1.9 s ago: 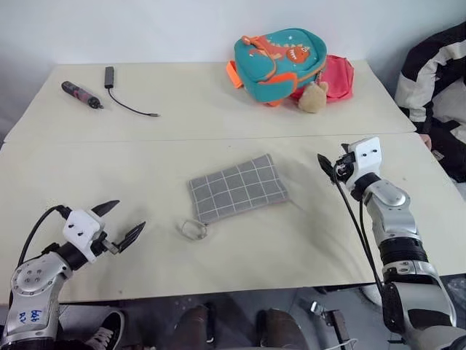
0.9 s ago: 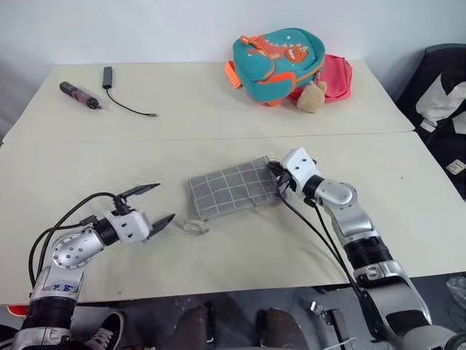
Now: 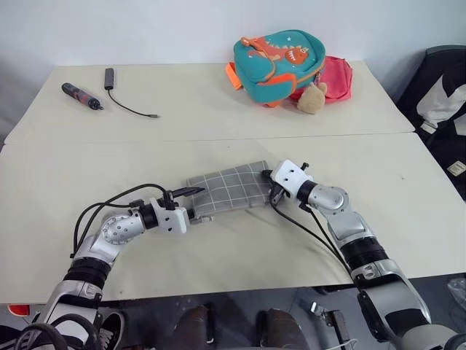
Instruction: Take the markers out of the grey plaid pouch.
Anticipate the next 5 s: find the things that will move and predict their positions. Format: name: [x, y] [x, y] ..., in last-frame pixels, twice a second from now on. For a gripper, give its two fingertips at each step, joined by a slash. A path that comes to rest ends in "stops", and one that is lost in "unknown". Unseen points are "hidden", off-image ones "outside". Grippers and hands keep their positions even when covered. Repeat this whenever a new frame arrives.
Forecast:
grey plaid pouch: [232, 190] [233, 184] [229, 163] [233, 165] [234, 165] [229, 168] [223, 170] [219, 171] [224, 180] stops
left gripper: [205, 189]/[206, 207] [205, 192]/[204, 198] [207, 174]/[208, 178] [212, 174]/[212, 179] [211, 175]/[212, 179] [205, 176]/[206, 181] [198, 180]/[199, 184] [195, 182]/[196, 186] [198, 193]/[199, 196] stops
right gripper: [261, 174]/[264, 171] [261, 169]/[273, 155] [224, 228]/[239, 206] [204, 209]/[222, 193] [211, 200]/[215, 195] [235, 201]/[237, 197] [251, 197]/[253, 194] [246, 206]/[247, 204] [248, 200]/[249, 197] [253, 196]/[254, 194] [230, 206]/[232, 204]

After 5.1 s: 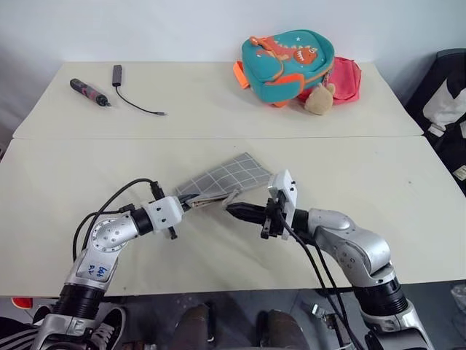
grey plaid pouch: [224, 179] [221, 180] [218, 181] [228, 182] [230, 181] [234, 187] [229, 186] [225, 184] [229, 184] [234, 189] [242, 190]
left gripper: [199, 194]/[200, 198] [195, 193]/[196, 197] [190, 192]/[192, 196] [198, 190]/[199, 195] [202, 190]/[202, 194] [204, 190]/[205, 194] [199, 195]/[200, 200] [196, 199]/[197, 203] [191, 197]/[192, 203] [200, 192]/[203, 195] [207, 194]/[209, 198]
right gripper: [226, 209]/[227, 206] [234, 213]/[241, 204] [243, 218]/[254, 202] [221, 215]/[239, 201] [221, 203]/[226, 198] [207, 216]/[210, 213] [254, 196]/[257, 192] [282, 184]/[285, 181] [288, 184]/[295, 170] [246, 191]/[247, 188] [232, 192]/[233, 188]

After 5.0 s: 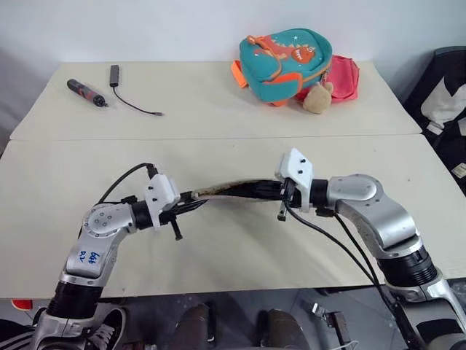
grey plaid pouch: [242, 190] [258, 191] [253, 187] [259, 190] [262, 192] [264, 183] [260, 183] [261, 181] [258, 198] stops
left gripper: [207, 194]/[209, 198] [226, 195]/[229, 203] [224, 193]/[226, 201] [228, 196]/[230, 204] [229, 199]/[232, 207] [224, 191]/[226, 196] [224, 190]/[226, 194] [232, 195]/[235, 199] [229, 202]/[232, 206] stops
right gripper: [232, 192]/[233, 188] [236, 198]/[239, 190] [239, 198]/[244, 184] [233, 195]/[238, 185] [232, 201]/[237, 191] [234, 191]/[237, 186] [233, 189]/[236, 184] [241, 192]/[243, 184] [242, 203]/[245, 193] stops

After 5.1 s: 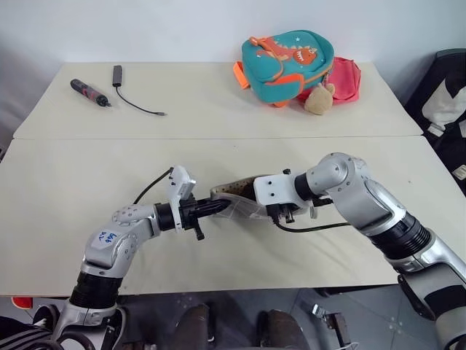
grey plaid pouch: [258, 198] [258, 198] [259, 198] [260, 198] [260, 194] [257, 186] [245, 180] [244, 180] [243, 176] [243, 174] [248, 185]
black marker with red cap: hidden hidden hidden hidden hidden hidden [309, 127] [337, 185] [328, 192] [326, 192] hidden
left gripper: [229, 199]/[232, 203] [230, 200]/[233, 203] [232, 200]/[234, 204] [232, 200]/[234, 204] [231, 196]/[233, 200] [226, 190]/[228, 193] [214, 185]/[216, 188] [214, 185]/[216, 188] [215, 182]/[218, 185] [218, 181]/[221, 184] [223, 191]/[226, 194]
right gripper: [240, 206]/[243, 194] [239, 205]/[242, 195] [238, 203]/[240, 197] [238, 201]/[241, 196] [244, 185]/[246, 181] [252, 143]/[252, 136] [306, 132]/[307, 124] [330, 188]/[338, 179] [293, 178]/[300, 164] [249, 157]/[252, 144] [243, 177]/[246, 166]

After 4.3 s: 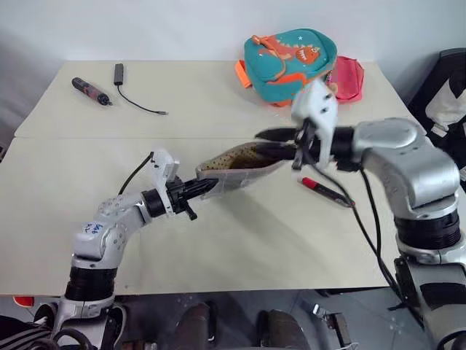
grey plaid pouch: [242, 170] [246, 181] [250, 191] [253, 194] [255, 195] [254, 195] [255, 194] [251, 187] [232, 178] [236, 181] [224, 176]
green highlighter: hidden hidden hidden hidden hidden hidden hidden [242, 169] [310, 130] [336, 163] [338, 174]
left gripper: [216, 176]/[219, 179] [221, 187]/[224, 190] [227, 197]/[229, 201] [229, 200]/[231, 203] [229, 201]/[231, 205] [228, 202]/[230, 205] [228, 199]/[231, 203] [226, 191]/[229, 194] [206, 188]/[208, 191] [208, 192]/[210, 195] [198, 187]/[201, 194]
right gripper: [251, 149]/[254, 136] [245, 169]/[248, 157] [240, 189]/[243, 179] [237, 201]/[240, 191] [237, 203]/[240, 193] [237, 203]/[240, 196] [237, 198]/[240, 190] [233, 178]/[237, 163] [295, 134]/[303, 119] [324, 167]/[331, 157] [303, 184]/[316, 168]

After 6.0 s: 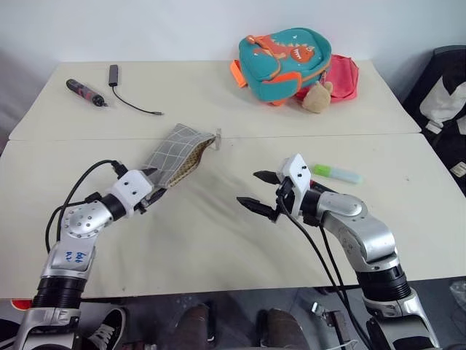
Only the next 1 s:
left gripper: [157, 168]/[167, 188] [121, 180]/[148, 201] [112, 198]/[142, 217]
right gripper: [237, 198]/[253, 174] [275, 196]/[292, 173] [326, 167]/[354, 155]

